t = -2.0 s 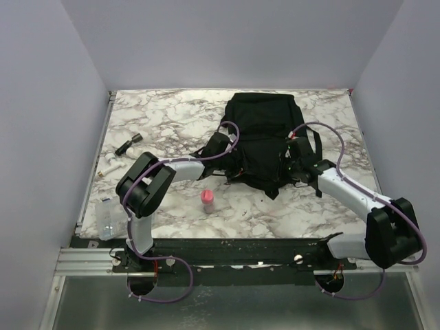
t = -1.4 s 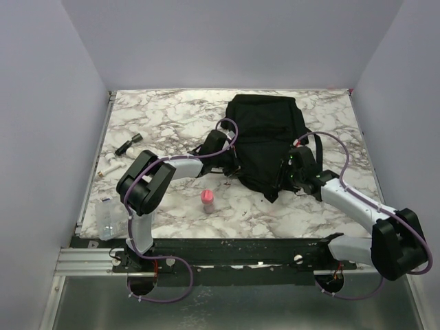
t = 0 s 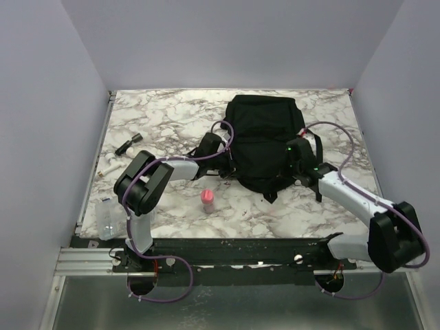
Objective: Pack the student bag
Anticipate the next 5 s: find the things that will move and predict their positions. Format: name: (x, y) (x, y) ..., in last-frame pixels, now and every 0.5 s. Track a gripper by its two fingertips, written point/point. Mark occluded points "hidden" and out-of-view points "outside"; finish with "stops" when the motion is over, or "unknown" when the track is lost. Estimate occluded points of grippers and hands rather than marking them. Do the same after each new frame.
robot's left gripper: (246, 175)/(246, 175) (237, 176)/(244, 174) (258, 177)/(265, 172) (266, 176)/(272, 165) (270, 175)/(275, 162) (272, 171)/(275, 165) (270, 174)/(274, 167) (263, 171)/(272, 166) (266, 183)/(277, 184) (259, 190)/(271, 185) (259, 194)/(268, 187)
robot's right gripper: (284, 170)/(284, 170) (285, 168)/(285, 168) (275, 169)/(275, 169) (273, 169)/(273, 169) (271, 173)/(271, 173) (269, 173)/(273, 175) (275, 164)/(286, 169) (286, 161)/(298, 173) (279, 174)/(285, 181) (276, 179)/(276, 179) (276, 174)/(276, 174)

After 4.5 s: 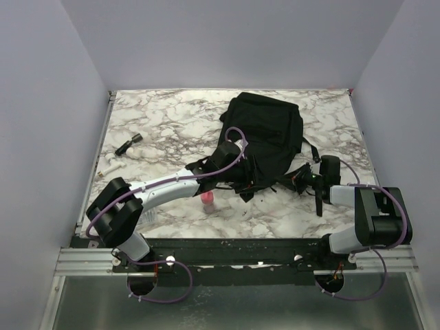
black backpack: (261, 141) (261, 141) (261, 141) (262, 142) (262, 142) (264, 142) (266, 144) (267, 149) (267, 144) (268, 141) (269, 141)
robot's left gripper: (259, 190)/(270, 185) (259, 194)/(268, 187) (266, 188)/(275, 181) (276, 184)/(279, 182) (274, 185)/(274, 185) (256, 187)/(256, 187) (280, 192)/(280, 192) (272, 192)/(272, 192) (252, 181)/(252, 181) (260, 184)/(269, 185) (250, 171)/(259, 165)
robot's right gripper: (276, 179)/(276, 179) (275, 174)/(275, 174) (277, 175)/(277, 175) (281, 175)/(281, 175) (280, 177)/(280, 177) (288, 173)/(288, 173) (287, 173)/(293, 183) (287, 184)/(287, 184) (292, 172)/(292, 172) (291, 165)/(303, 173) (285, 171)/(294, 181)

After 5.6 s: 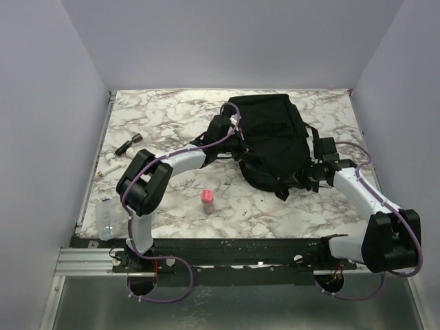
robot's left gripper: (262, 155)/(262, 155) (261, 156)/(261, 156) (260, 161)/(261, 160) (252, 161)/(260, 158) (254, 165)/(264, 166) (272, 163)/(279, 166) (279, 175)/(282, 176) (278, 178)/(282, 179) stops
robot's right gripper: (287, 183)/(287, 184) (283, 176)/(289, 182) (287, 167)/(293, 181) (286, 170)/(291, 182) (286, 171)/(290, 180) (286, 171)/(290, 179) (285, 171)/(290, 180) (285, 171)/(289, 180) stops

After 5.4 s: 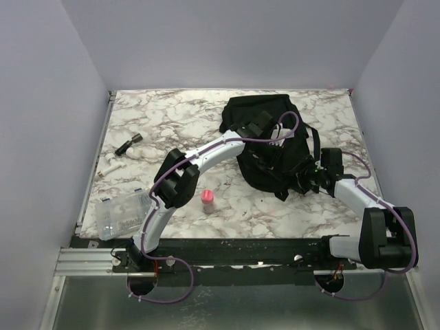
black backpack: (268, 141) (271, 141) (273, 141) (276, 142) (276, 143) (278, 145) (280, 144) (274, 149) (265, 156) stops
robot's left gripper: (281, 179)/(282, 179) (278, 180)/(278, 180) (246, 169)/(246, 169) (276, 174)/(276, 174) (272, 175)/(272, 175) (278, 183)/(278, 183) (251, 168)/(251, 168) (234, 162)/(234, 162) (219, 157)/(230, 156) (229, 177)/(240, 176) (238, 180)/(245, 179)
robot's right gripper: (282, 173)/(287, 184) (285, 179)/(285, 180) (299, 172)/(300, 173) (296, 170)/(303, 183) (295, 176)/(302, 190) (287, 178)/(291, 194) (288, 185)/(288, 185) (260, 191)/(265, 196) (267, 155)/(283, 162) (284, 143)/(294, 150) (283, 139)/(288, 143)

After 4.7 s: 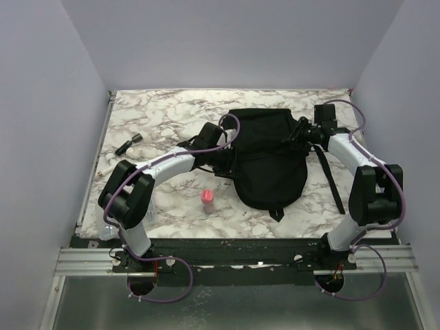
robot's left gripper: (236, 178)/(245, 178) (238, 181)/(245, 180) (242, 182)/(242, 181) (242, 182)/(242, 182) (234, 170)/(242, 170) (235, 169)/(243, 169) (236, 171)/(250, 171) (238, 181)/(250, 179) (242, 184)/(245, 183) stops
robot's right gripper: (283, 142)/(290, 147) (284, 140)/(287, 142) (280, 142)/(280, 142) (237, 152)/(237, 152) (258, 137)/(268, 142) (267, 147)/(273, 154) (279, 131)/(284, 140) (274, 142)/(278, 151) (275, 131)/(278, 140) (268, 141)/(272, 150) (269, 135)/(274, 145)

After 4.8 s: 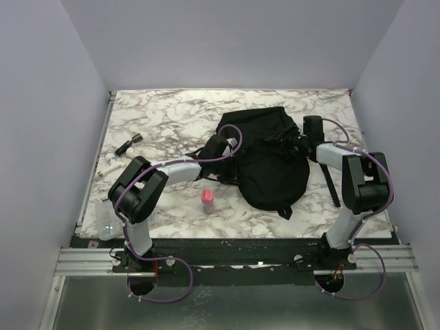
black backpack: (266, 156) (266, 153) (261, 153) (256, 153) (252, 153) (250, 154) (249, 155) (244, 153) (246, 157) stops
robot's left gripper: (242, 184)/(245, 183) (238, 187)/(246, 186) (250, 118)/(267, 122) (239, 127)/(255, 131) (243, 138)/(252, 140) (234, 135)/(245, 138) (237, 135)/(237, 135) (237, 137)/(237, 137) (239, 145)/(239, 145) stops
robot's right gripper: (267, 140)/(272, 150) (274, 130)/(277, 141) (271, 127)/(273, 136) (265, 124)/(267, 133) (246, 128)/(248, 133) (245, 130)/(245, 130) (246, 129)/(246, 130) (241, 158)/(253, 158) (210, 198)/(225, 186) (198, 200)/(215, 188) (203, 197)/(212, 191)

